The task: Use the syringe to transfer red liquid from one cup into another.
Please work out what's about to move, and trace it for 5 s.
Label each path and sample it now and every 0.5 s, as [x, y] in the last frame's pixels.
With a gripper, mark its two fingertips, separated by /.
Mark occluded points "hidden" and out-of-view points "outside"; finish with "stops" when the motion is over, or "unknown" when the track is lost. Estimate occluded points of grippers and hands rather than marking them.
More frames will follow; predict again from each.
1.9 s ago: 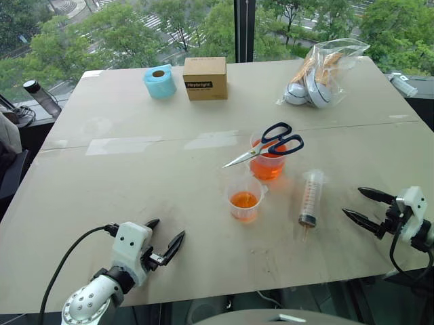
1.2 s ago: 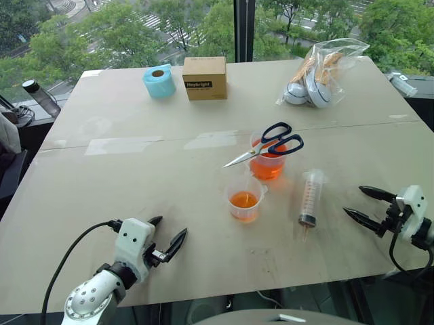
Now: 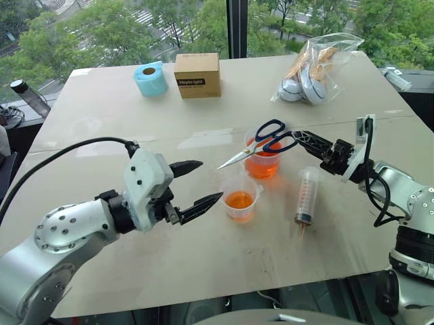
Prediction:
blue-handled scissors: [261, 144] [258, 144] [314, 134] [370, 124] [361, 139] stops
clear plastic syringe: [307, 198] [307, 198] [307, 198] [307, 198] [307, 198] [307, 198] [309, 195] [324, 187] [333, 183] [329, 158] [285, 99]
left gripper: [203, 162]/[223, 192] [205, 156]/[227, 186] [224, 138]/[246, 172] [243, 120]/[265, 157] [234, 126]/[253, 162] [224, 134]/[241, 170] [220, 138]/[238, 174] [225, 140]/[242, 178] [228, 148]/[244, 186] [220, 127]/[237, 163] [214, 36]/[236, 65]
right gripper: [292, 131]/[292, 135] [285, 131]/[283, 135] [340, 129]/[338, 134] [395, 128]/[394, 133] [362, 148]/[357, 151] [315, 176]/[310, 179] [298, 185]/[291, 189] [314, 180]/[302, 187] [322, 170]/[308, 177] [319, 136]/[303, 143] [291, 70]/[262, 75]

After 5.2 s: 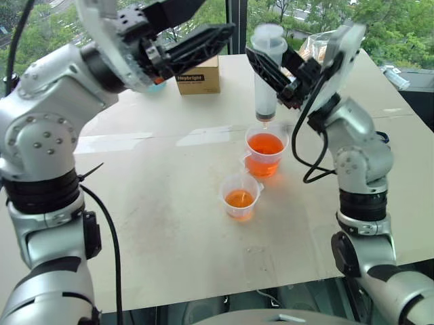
clear plastic syringe: [267, 76] [271, 106] [270, 108] [270, 109] [269, 111] [268, 112] [261, 113] [279, 88] [275, 89] [248, 121] [233, 148]
left gripper: [212, 0]/[235, 26] [250, 50]/[271, 80] [271, 68]/[281, 83] [272, 67]/[282, 82] [272, 65]/[282, 79] [272, 64]/[282, 77] [261, 0]/[283, 28] [205, 15]/[233, 43] [190, 44]/[218, 71] [200, 39]/[223, 70] [227, 47]/[238, 85]
right gripper: [279, 44]/[245, 48] [281, 79]/[254, 91] [279, 83]/[252, 97] [278, 85]/[251, 97] [276, 87]/[250, 97] [275, 89]/[249, 97] [269, 92]/[242, 101] [293, 68]/[263, 68] [291, 71]/[258, 68] [260, 104]/[226, 110] [241, 125]/[211, 144]

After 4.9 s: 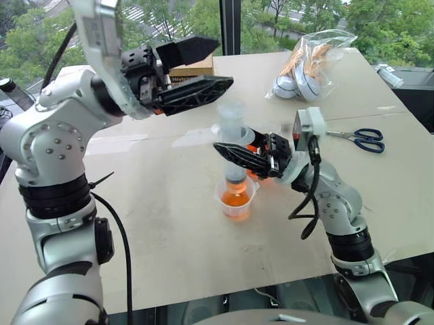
clear plastic syringe: [233, 149] [233, 150] [234, 152] [235, 154] [235, 156] [234, 158] [234, 158] [233, 159] [233, 150] [241, 131] [249, 108]
left gripper: [220, 43]/[234, 80] [233, 62]/[242, 94] [241, 80]/[247, 105] [248, 97]/[251, 116] [249, 105]/[251, 124] [245, 112]/[247, 131] [245, 114]/[247, 132] [245, 116]/[247, 134] [246, 93]/[250, 112] [218, 63]/[226, 84] [185, 35]/[199, 58]
right gripper: [243, 126]/[213, 144] [241, 126]/[211, 144] [240, 126]/[212, 144] [241, 127]/[212, 146] [241, 128]/[212, 145] [239, 129]/[210, 146] [239, 129]/[210, 146] [239, 129]/[210, 146] [241, 119]/[211, 135] [250, 111]/[219, 122] [260, 101]/[228, 104]

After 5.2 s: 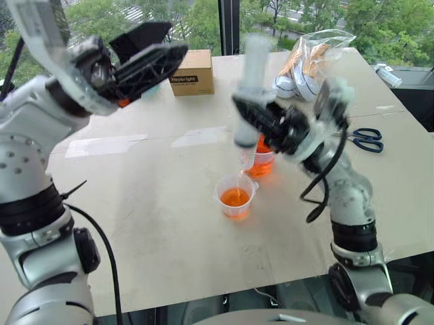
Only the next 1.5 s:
blue-handled scissors: [357, 138] [361, 141] [366, 144] [366, 144]
clear plastic syringe: [252, 98] [288, 113] [319, 154] [331, 178]
left gripper: [172, 24]/[189, 47] [160, 100]/[180, 119] [148, 166]/[173, 182] [146, 216]/[174, 231]
right gripper: [264, 97]/[232, 97] [310, 101]/[283, 104] [348, 142]/[329, 154] [383, 182]/[370, 199]

